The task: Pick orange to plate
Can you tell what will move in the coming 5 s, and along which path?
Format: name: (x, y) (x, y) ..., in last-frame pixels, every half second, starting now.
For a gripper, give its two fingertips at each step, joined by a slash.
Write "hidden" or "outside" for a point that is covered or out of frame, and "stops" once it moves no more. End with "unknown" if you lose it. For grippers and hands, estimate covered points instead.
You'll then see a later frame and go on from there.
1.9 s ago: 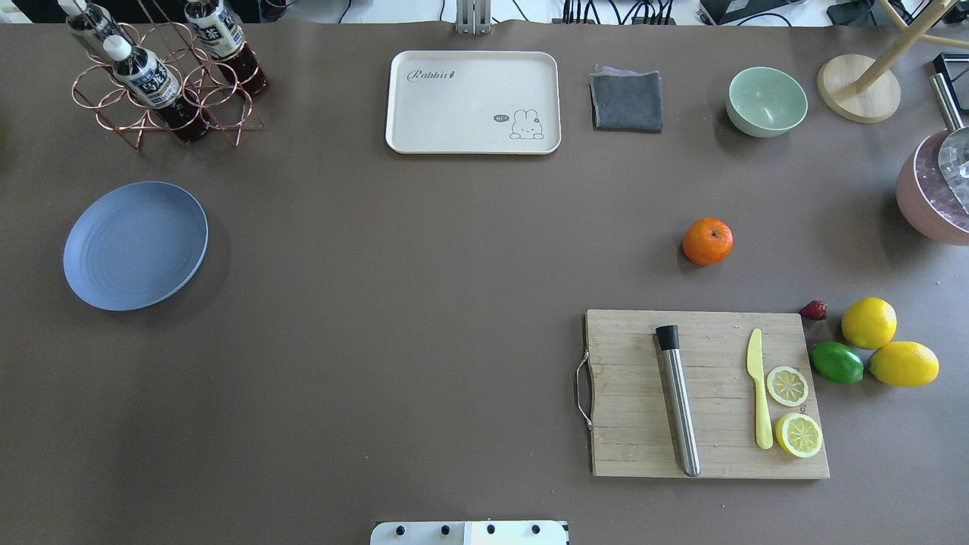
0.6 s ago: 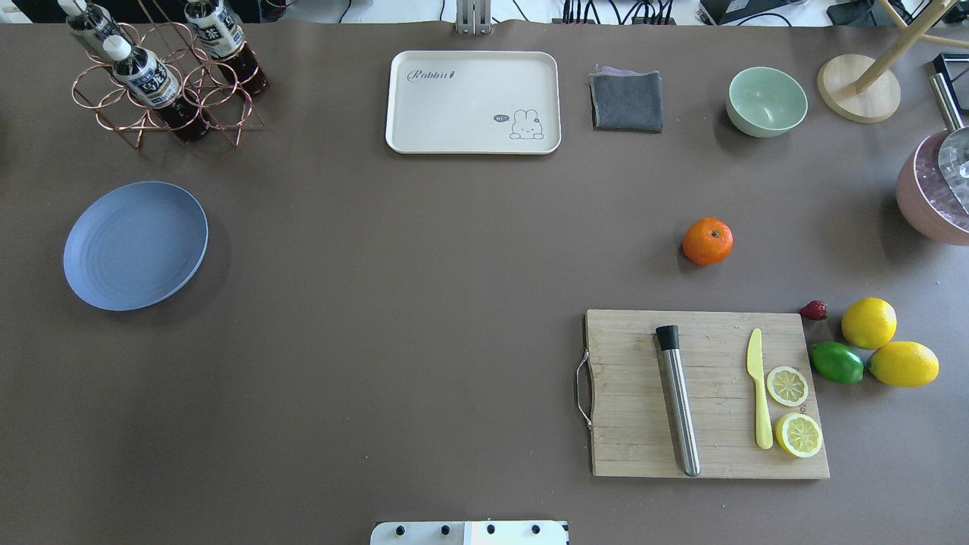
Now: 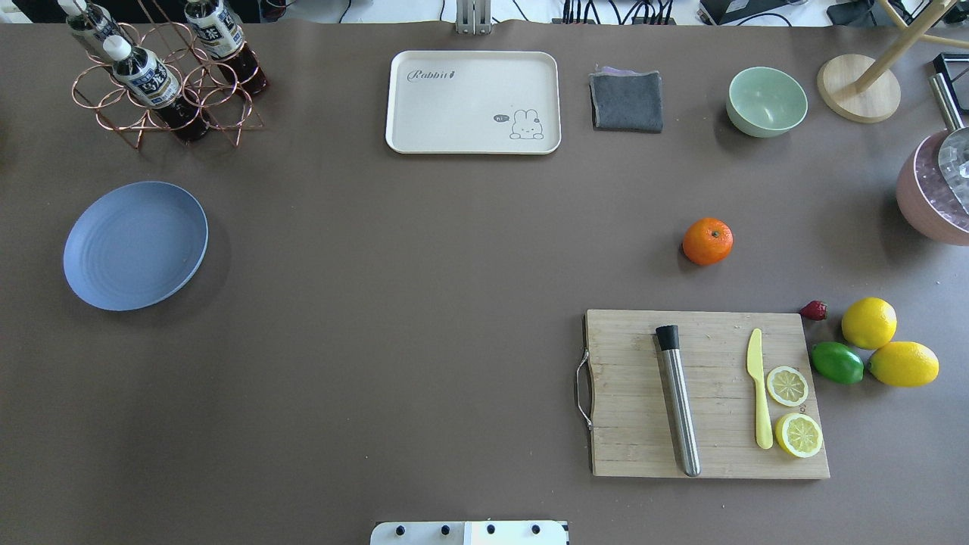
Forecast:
robot's left gripper: outside outside outside outside outside outside outside outside outside outside outside/(29, 204)

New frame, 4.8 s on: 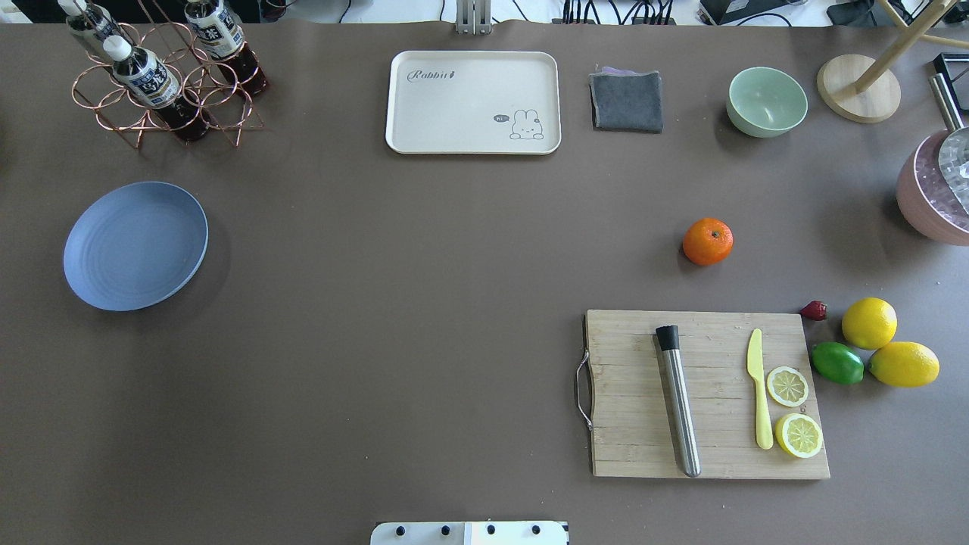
blue plate: (136, 245) (136, 245) (136, 245) (136, 245) (137, 246) (141, 249) (160, 243) (209, 221) (323, 223) (419, 257) (476, 288)
robot's left gripper: outside (38, 208)/(82, 218) (53, 212)/(95, 222) (58, 218)/(99, 228) (67, 229)/(97, 237) (85, 234)/(87, 235) (102, 233)/(104, 234) (143, 207)/(145, 207) (250, 209)/(252, 209) (371, 248)/(373, 248) (408, 286)/(410, 286)
robot's right gripper: outside (967, 126)/outside (944, 115)/outside (931, 112)/outside (927, 109)/outside (926, 107)/outside (920, 109)/outside (897, 112)/(957, 119) (817, 124)/(876, 135) (776, 147)/(834, 160) (750, 163)/(807, 176)

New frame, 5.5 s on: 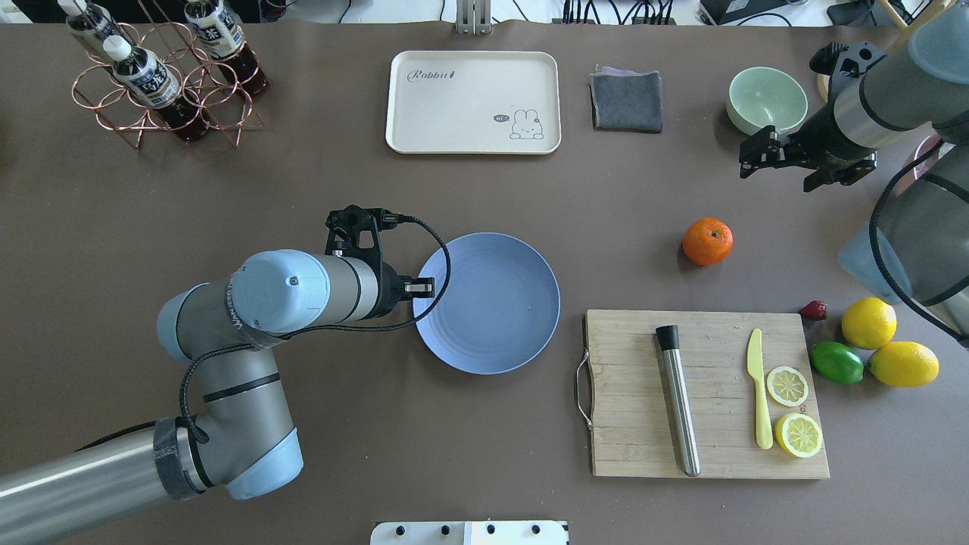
orange: (707, 242) (707, 242) (707, 242) (706, 242) (703, 242) (694, 227) (647, 222) (574, 239) (528, 272) (490, 299) (488, 304)
robot's left gripper: (410, 287)/(423, 287) (381, 257)/(433, 258) (375, 240)/(427, 244) (375, 237)/(428, 240) (376, 237)/(428, 240) (376, 235)/(428, 238) (347, 196)/(399, 200) (237, 111)/(291, 129) (136, 65)/(193, 88) (93, 94)/(151, 115) (73, 99)/(130, 117)
robot's right gripper: (736, 177)/(792, 189) (702, 202)/(757, 209) (671, 224)/(723, 227) (669, 232)/(720, 234) (671, 234)/(721, 236) (669, 224)/(709, 226) (625, 199)/(666, 204) (543, 226)/(585, 233) (475, 261)/(519, 267) (466, 289)/(509, 293) (461, 300)/(504, 303)

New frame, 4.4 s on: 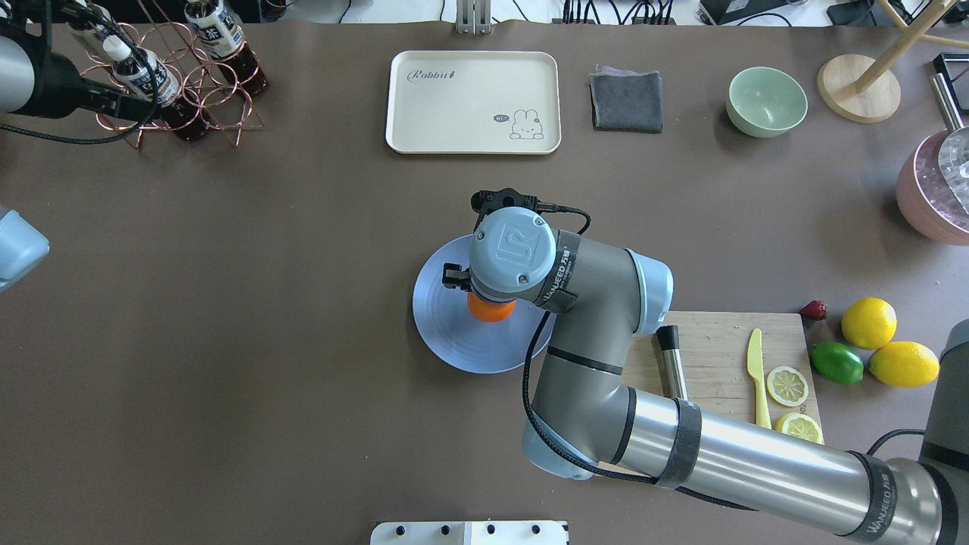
robot's left gripper: (99, 89)/(157, 111) (76, 99)/(132, 118) (60, 112)/(116, 130) (9, 136)/(65, 156) outside outside outside outside stops
robot's right gripper: (466, 284)/(509, 289) (463, 300)/(506, 303) (451, 290)/(507, 296) (515, 241)/(574, 252) (674, 200)/(737, 205) (894, 187)/(959, 184) outside outside outside stops

